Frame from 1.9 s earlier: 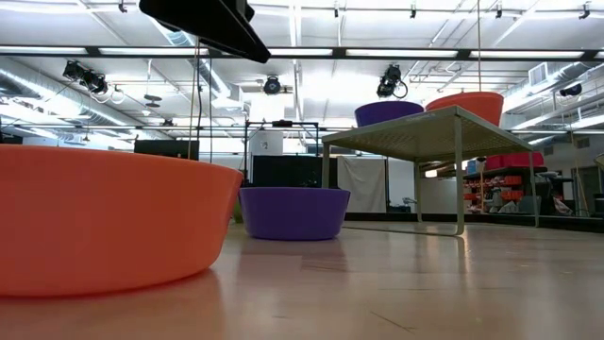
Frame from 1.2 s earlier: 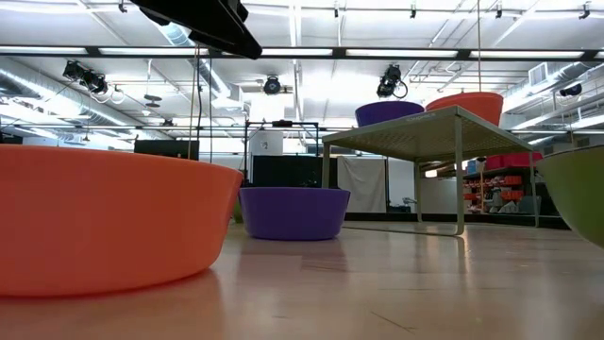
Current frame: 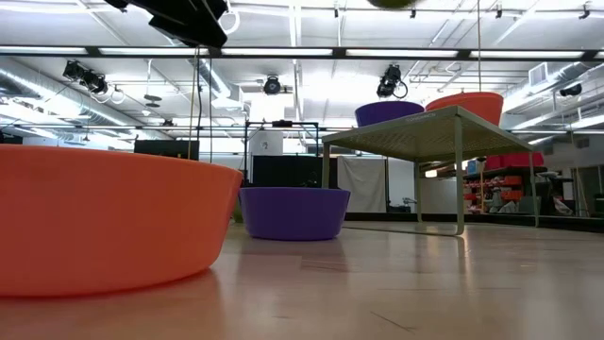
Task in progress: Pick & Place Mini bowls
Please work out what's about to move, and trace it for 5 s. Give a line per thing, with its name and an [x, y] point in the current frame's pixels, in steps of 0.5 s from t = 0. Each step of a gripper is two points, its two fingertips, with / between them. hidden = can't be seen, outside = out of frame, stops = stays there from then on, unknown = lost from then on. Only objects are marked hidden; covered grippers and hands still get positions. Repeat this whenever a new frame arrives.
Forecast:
green bowl: [392, 0] [403, 31] [414, 67] [425, 103] hidden hidden hidden hidden hidden hidden hidden
robot's left gripper: [222, 43]/[193, 19] [215, 40]/[184, 15] [210, 37]/[176, 11] [214, 39]/[182, 14] [214, 39]/[182, 14] [214, 39]/[182, 14] [214, 39]/[182, 14] [214, 39]/[182, 14] [215, 41]/[184, 18] [154, 99]/[105, 85] [163, 136]/[160, 129]
robot's right gripper: outside [403, 11]/[403, 11] [414, 76]/[414, 76] [417, 95]/[417, 95] [419, 106]/[419, 106] [419, 115]/[419, 114] [419, 116]/[420, 115] [421, 99]/[425, 96] [396, 14]/[393, 24] [327, 47]/[324, 53] [304, 140]/[301, 140]

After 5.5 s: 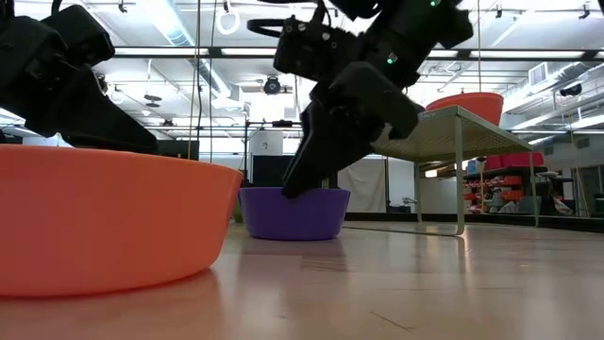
purple bowl: [293, 213] [283, 156] [343, 25] [368, 64] [388, 96] [391, 98] [390, 109] stops
robot's left gripper: [155, 148]/[152, 141] [157, 145]/[154, 138] [158, 144]/[155, 137] [158, 144]/[155, 137] [158, 144]/[155, 137] [158, 144]/[155, 137] [158, 144]/[155, 136] [158, 144]/[155, 137] [156, 145]/[151, 138] outside outside
robot's right gripper: [289, 191]/[287, 188] [290, 120]/[290, 121] [343, 0]/[343, 0] [374, 75]/[374, 75] [379, 83]/[379, 83] [380, 84]/[380, 84] [379, 83]/[381, 85] [353, 26]/[353, 32] outside [436, 51]/[431, 53] [417, 66]/[412, 68]

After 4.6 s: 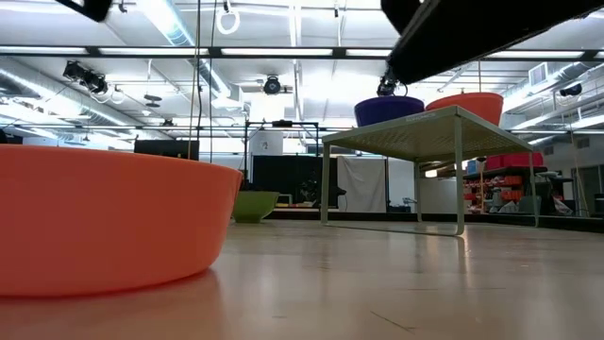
orange bowl: [94, 219] [102, 218] [128, 204] [231, 138] [275, 106] [278, 92] [332, 84] [422, 80] [446, 65] [466, 57] [464, 77]
robot's left gripper: outside [13, 112]/outside [22, 190]/outside [166, 96]/[161, 95] [202, 25]/[196, 22] [200, 22]/[197, 21] [218, 30]/[212, 27] [244, 79]/[205, 66] [216, 171]/[183, 167] [218, 171]/[186, 165] [214, 171]/[181, 164]
robot's right gripper: [420, 66]/[415, 68] [417, 66]/[412, 68] [405, 52]/[400, 55] outside/[308, 8] outside/[322, 25] outside/[302, 7] [350, 17]/[327, 43] [501, 12]/[496, 14] outside [456, 46]/[456, 46] [451, 66]/[451, 66]

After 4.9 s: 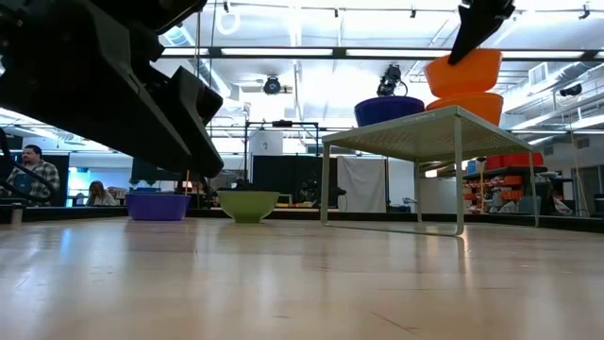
orange bowl: [463, 73] [466, 95] [463, 104] [463, 110] stops
purple bowl: hidden hidden hidden hidden hidden hidden hidden [2, 200] [258, 54] [353, 30] [389, 57]
robot's left gripper: [216, 171]/[184, 164] [206, 170]/[169, 164] [206, 171]/[170, 165] [207, 171]/[171, 165] [206, 172]/[171, 167] outside outside outside [233, 29]/[233, 29] outside [386, 56]/[386, 57]
robot's right gripper: [451, 64]/[451, 64] [452, 89]/[452, 89] [447, 95]/[447, 95] [432, 66]/[436, 71] outside [498, 24]/[474, 44] [485, 9]/[466, 26] [471, 9]/[455, 26] outside/[598, 64] outside/[581, 64] outside

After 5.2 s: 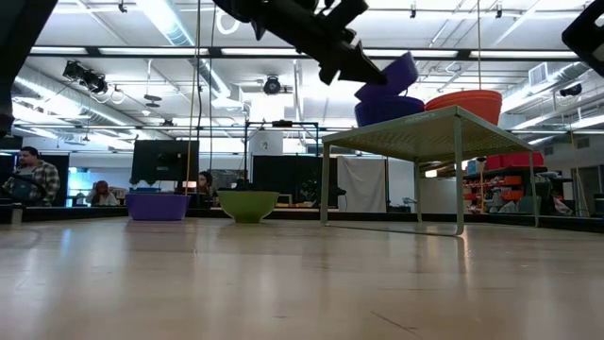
purple bowl: [388, 81] [383, 89] [384, 95] [388, 109] stops
green bowl: [248, 206] [248, 206] [248, 206] [248, 206] [248, 206] [248, 206] [248, 206] [249, 205] [249, 205] [249, 172] [191, 17]
robot's left gripper: [384, 77]/[385, 78] [379, 85]/[379, 86] [379, 85]/[379, 87] [386, 53]/[388, 56] [285, 45]/[282, 43] [238, 132]/[236, 132] [244, 173]/[241, 179] [243, 194]/[241, 199] [246, 195]/[246, 196] [214, 133]/[212, 132] outside
robot's right gripper: outside outside outside outside outside outside [592, 8]/[567, 29] [589, 16]/[565, 36] [590, 16]/[565, 36] outside outside

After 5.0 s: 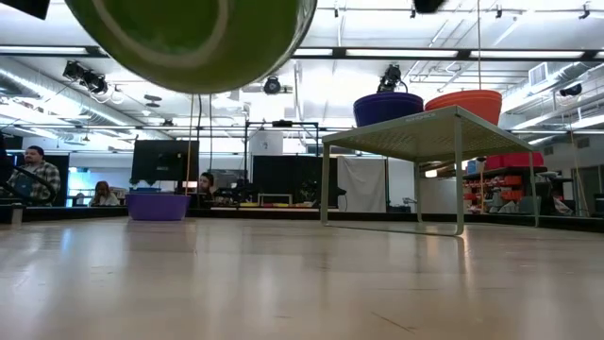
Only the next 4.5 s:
green bowl: [191, 17] [197, 7] [206, 2] [209, 1] [216, 0] [247, 37] [296, 48] [373, 21] [433, 9] [428, 53]
robot's left gripper: outside outside outside outside outside outside outside [235, 20]/outside [297, 48]/[284, 27] [306, 67]/[297, 49]
robot's right gripper: outside outside outside outside outside outside [354, 10]/[353, 11] outside outside [423, 35]/[423, 35]

